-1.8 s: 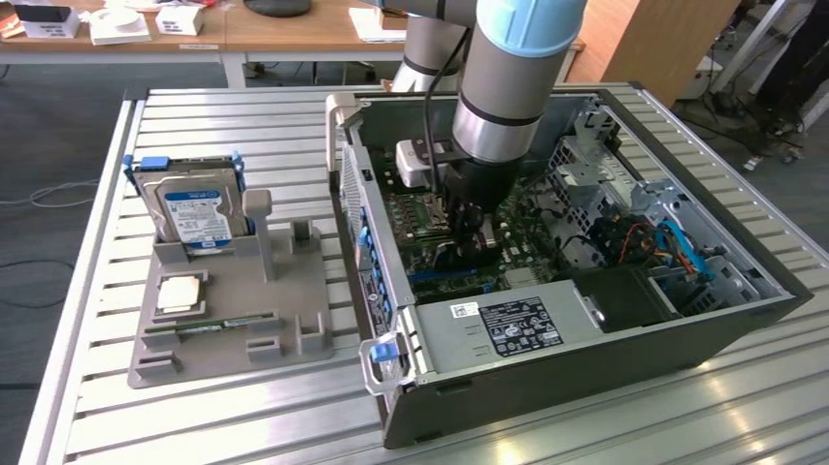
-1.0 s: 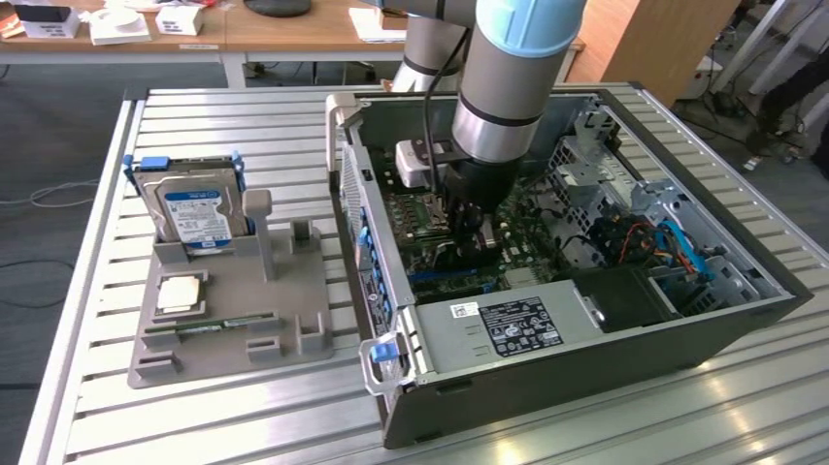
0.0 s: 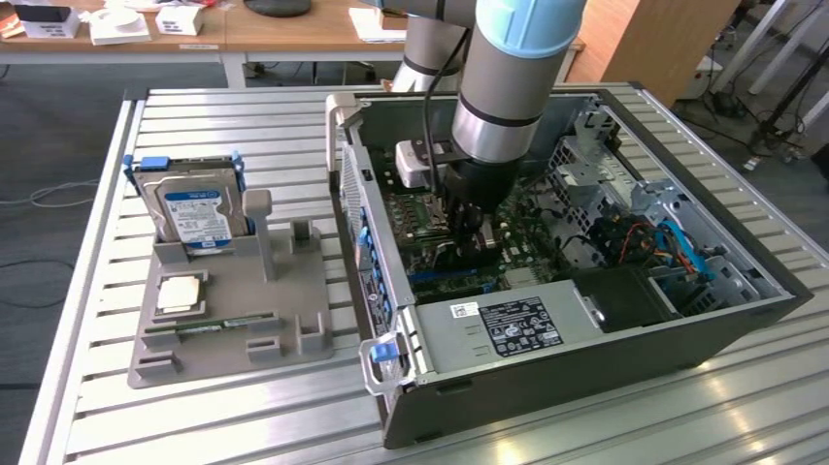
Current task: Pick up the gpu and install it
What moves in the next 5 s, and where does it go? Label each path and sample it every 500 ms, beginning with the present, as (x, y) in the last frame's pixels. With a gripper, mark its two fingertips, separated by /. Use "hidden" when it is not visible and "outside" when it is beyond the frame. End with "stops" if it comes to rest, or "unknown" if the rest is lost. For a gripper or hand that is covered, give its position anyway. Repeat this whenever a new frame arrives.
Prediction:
gripper: (451, 247)/(456, 257) (451, 247)/(456, 257) (451, 244)/(457, 260) (450, 242)/(458, 261) (451, 238)/(459, 257) (454, 229)/(462, 248) (457, 219)/(465, 239) (459, 212)/(468, 232) stops

